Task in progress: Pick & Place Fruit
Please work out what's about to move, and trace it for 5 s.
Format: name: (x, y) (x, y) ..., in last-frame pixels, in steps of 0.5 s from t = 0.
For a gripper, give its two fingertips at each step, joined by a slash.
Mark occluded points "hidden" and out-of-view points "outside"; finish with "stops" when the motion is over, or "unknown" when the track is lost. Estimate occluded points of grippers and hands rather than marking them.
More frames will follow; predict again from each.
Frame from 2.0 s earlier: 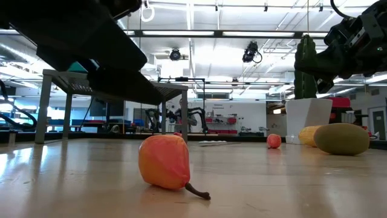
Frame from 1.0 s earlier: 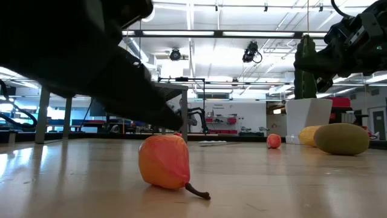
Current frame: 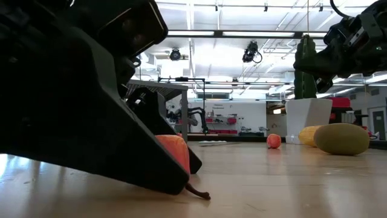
red-orange pear with stem: (166, 162) (175, 157) (165, 73) (159, 43) (155, 20) (141, 8) (127, 1) hidden hidden hidden hidden
robot's left gripper: (196, 178)/(183, 199) (192, 180)/(184, 191) (185, 58)/(181, 50) (169, 20)/(171, 17) (167, 31)/(170, 32) (154, 5)/(157, 3) (123, 4)/(128, 3) (109, 21)/(115, 20) (109, 28)/(117, 26) (139, 22)/(145, 16) (165, 31)/(173, 27)

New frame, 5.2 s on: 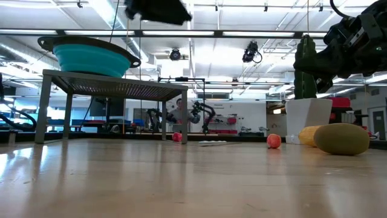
robot's left gripper: (184, 21)/(193, 17) (212, 4)/outside (204, 2)/outside outside outside outside outside outside outside outside outside
robot's right gripper: (293, 67)/(293, 67) (294, 67)/(293, 67) (292, 64)/(292, 65) (284, 54)/(284, 55) (279, 71)/(279, 72) (279, 106)/(278, 107) (276, 111)/(275, 112) (270, 122)/(271, 123) (269, 127)/(270, 127) (265, 139)/(266, 138) (266, 146)/(268, 143)

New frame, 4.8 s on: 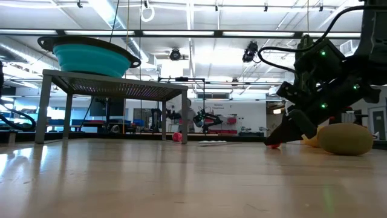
small red peach: (274, 141) (275, 142) (275, 142) (271, 130) (270, 73) (276, 35) (277, 23) (270, 13) (261, 6) (253, 1) hidden
robot's left gripper: outside outside outside outside outside outside outside/(270, 8) outside/(271, 4) outside/(272, 7) outside/(269, 9) outside/(269, 5)
robot's right gripper: (266, 145)/(267, 142) (270, 150)/(271, 147) (270, 150)/(272, 149) (261, 135)/(262, 137) (261, 67)/(256, 78) (269, 23)/(261, 37) (272, 10)/(263, 26) outside/(257, 15) outside/(238, 12) stops

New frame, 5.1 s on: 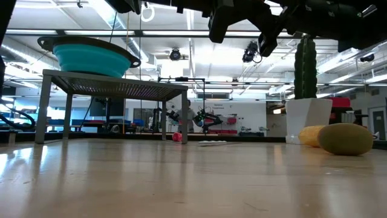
small red peach: hidden hidden hidden (256, 2) hidden (157, 12) (125, 20) hidden hidden hidden hidden
robot's left gripper: outside/(269, 5) outside/(270, 3) outside/(270, 2) (267, 3)/(271, 11) outside/(245, 0) (174, 9)/(181, 12) (126, 26)/(134, 23) (107, 36)/(119, 34) (132, 19)/(142, 10) (144, 3)/outside outside
robot's right gripper: outside/(238, 11) outside/(238, 8) outside/(237, 6) outside outside/(249, 21) (261, 9)/(251, 31) (261, 12)/(250, 34) (261, 14)/(251, 35) (259, 25)/(251, 44) (276, 100)/(284, 102) (300, 122)/(310, 119)

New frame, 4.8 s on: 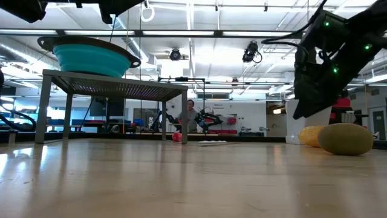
oblong yellow-orange fruit: (319, 136) (319, 136) (320, 137) (320, 137) (308, 132) (293, 118) (281, 82) (281, 64) (281, 46) (276, 34) (270, 23)
robot's right gripper: (294, 118)/(304, 116) (307, 126)/(317, 122) (309, 136)/(320, 131) (310, 138)/(321, 134) (308, 137)/(317, 134) (277, 113)/(281, 121) (274, 68)/(267, 86) (282, 39)/(269, 64) (279, 27)/(265, 52) (278, 13)/(262, 39) outside/(261, 10)

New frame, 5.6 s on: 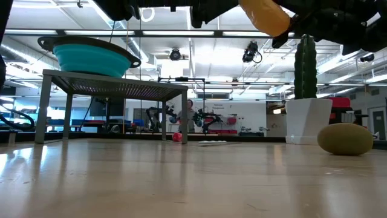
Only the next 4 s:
oblong yellow-orange fruit: (263, 11) (260, 12) (255, 12) (248, 8) (246, 10) (245, 12) (244, 13) (241, 18) (238, 22)
robot's left gripper: outside (235, 5)/outside (233, 10)/outside (234, 11)/outside (232, 14)/outside (234, 11)/outside (236, 10)/outside (235, 12)/outside (232, 14)/(245, 4)
robot's right gripper: outside/(254, 14) outside/(255, 12) outside/(249, 10) outside/(244, 5) outside/(242, 5) outside/(242, 8) (241, 3)/(243, 11) (241, 9)/(243, 16) (241, 15)/(245, 23)

